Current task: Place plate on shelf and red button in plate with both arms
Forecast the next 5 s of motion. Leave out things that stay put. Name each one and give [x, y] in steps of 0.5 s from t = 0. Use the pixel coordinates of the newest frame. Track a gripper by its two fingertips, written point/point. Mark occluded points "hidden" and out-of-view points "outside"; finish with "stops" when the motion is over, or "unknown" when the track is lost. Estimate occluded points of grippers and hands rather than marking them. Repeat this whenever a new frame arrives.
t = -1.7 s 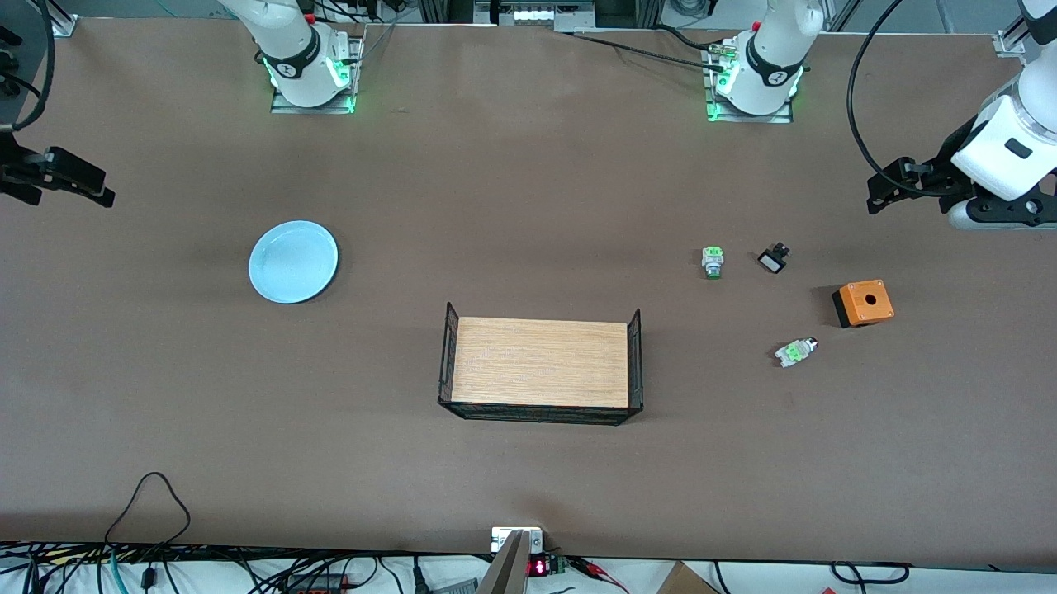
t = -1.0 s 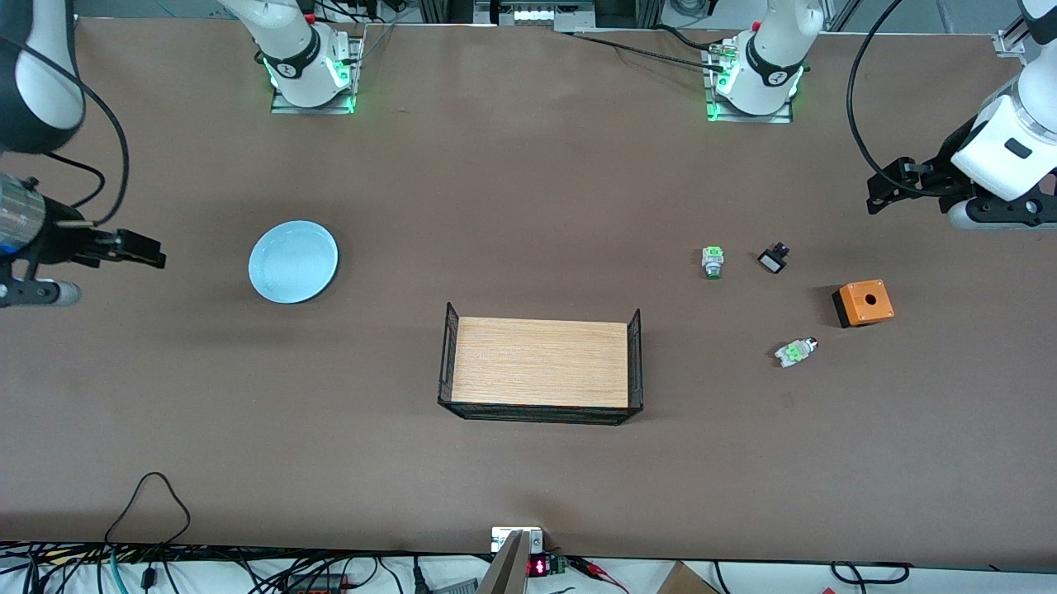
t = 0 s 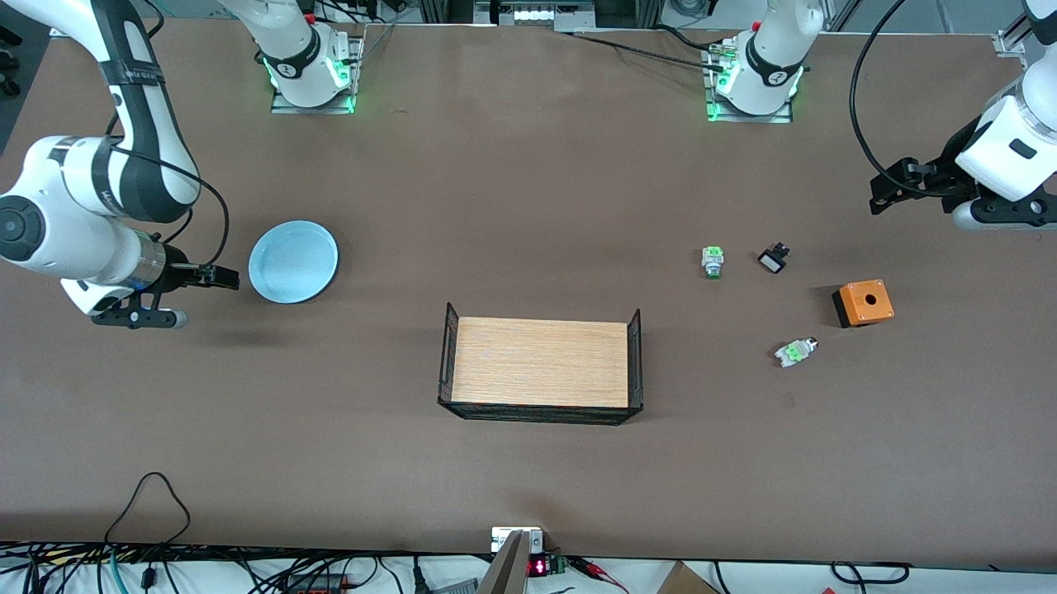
light blue plate: [294, 261] [294, 261] [294, 261] [294, 261] [294, 261] [293, 261] [293, 262] [294, 261] [302, 254] [356, 247] [421, 244]
robot's right gripper: [186, 282]/[233, 284] [214, 277]/[257, 278] [221, 273]/[263, 274] [225, 265]/[265, 263] [233, 260]/[270, 257] [251, 259]/[258, 259] [255, 262]/[257, 262] [238, 260]/[239, 260] [244, 245]/[245, 245] [304, 226]/[306, 227] [375, 209]/[377, 210]

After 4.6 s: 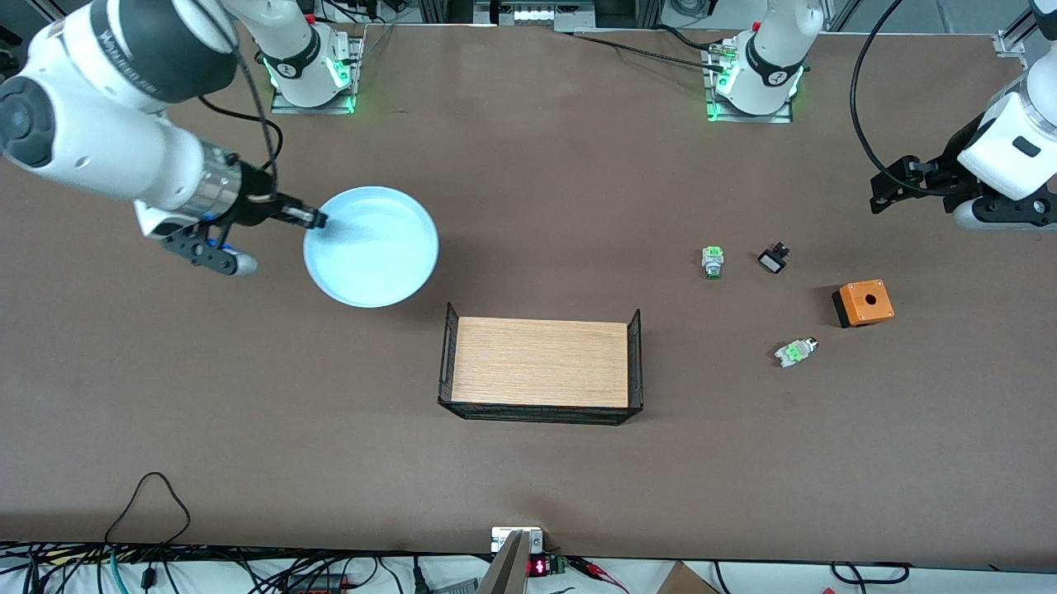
light blue plate: [372, 246] [433, 248] [485, 272] [513, 298] [537, 313] [537, 325] [528, 335] [527, 348] stops
robot's right gripper: [323, 220]/[324, 221] [387, 210]/[388, 211] [448, 232]/[449, 233] [483, 256]/[483, 257] [507, 271]/[508, 272] [506, 281]/[507, 282] [500, 293]/[501, 294] [497, 306]/[498, 307] [502, 304]/[503, 305] [496, 295]/[513, 315] [490, 262]/[522, 295]

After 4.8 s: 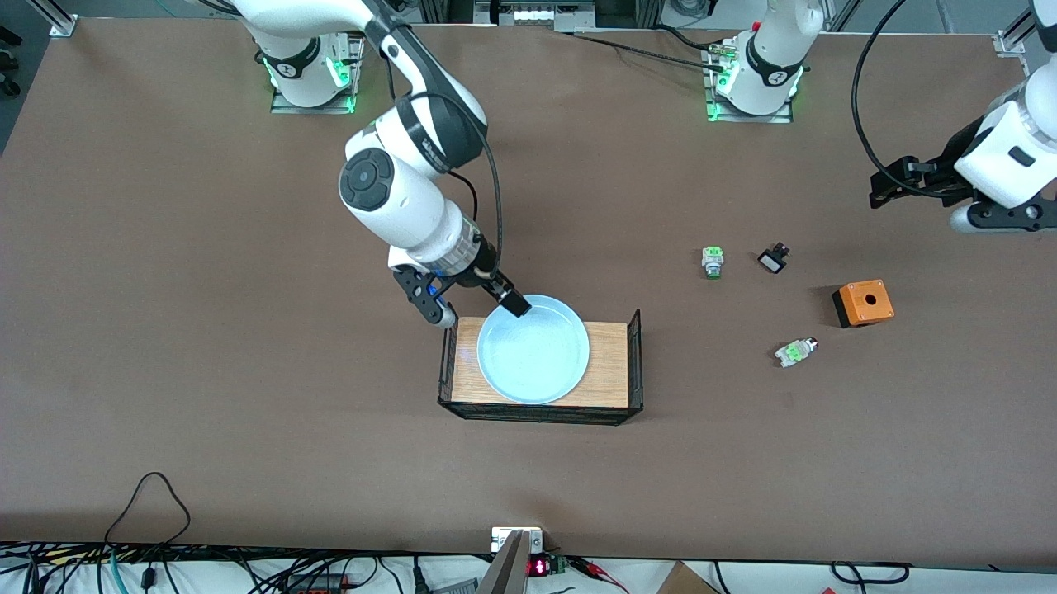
red button with white-green body: [796, 351] [796, 351] [796, 351] [796, 351] [796, 351] [796, 351] [796, 351] [800, 350] [818, 329] [741, 296] [638, 319]
robot's left gripper: [874, 202]/[941, 201] [865, 205]/[926, 216] [850, 254]/[900, 282] [822, 304]/[860, 340] [793, 323]/[824, 359] [779, 329]/[808, 364] [777, 334]/[801, 363] [787, 345]/[799, 361] [821, 321]/[835, 341] [740, 280]/[755, 303] [617, 303]/[634, 324]
robot's right gripper: [494, 276]/[524, 308] [447, 240]/[483, 273] [331, 232]/[380, 261] [159, 255]/[223, 271] [41, 242]/[112, 252] [43, 220]/[109, 228] [44, 210]/[110, 217] [43, 209]/[110, 216] [68, 212]/[134, 216] [78, 214]/[145, 216] [70, 213]/[137, 217]

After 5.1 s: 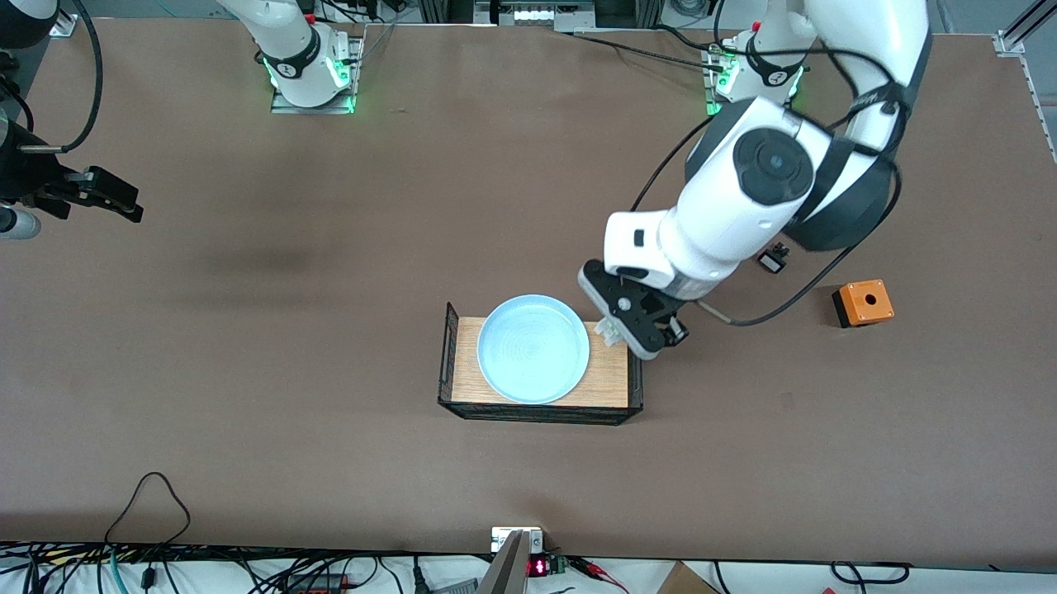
red button with white-green body: [618, 327] [571, 342] hidden hidden hidden [548, 346] stops
robot's left gripper: [609, 316]/[626, 337] [566, 333]/[582, 352] [535, 329]/[552, 345] [536, 341]/[552, 357] [536, 341]/[553, 358] [526, 330]/[564, 364] [587, 283]/[637, 317] [716, 244]/[779, 271] [806, 208]/[872, 230] [873, 188]/[938, 196] [894, 208]/[959, 208]

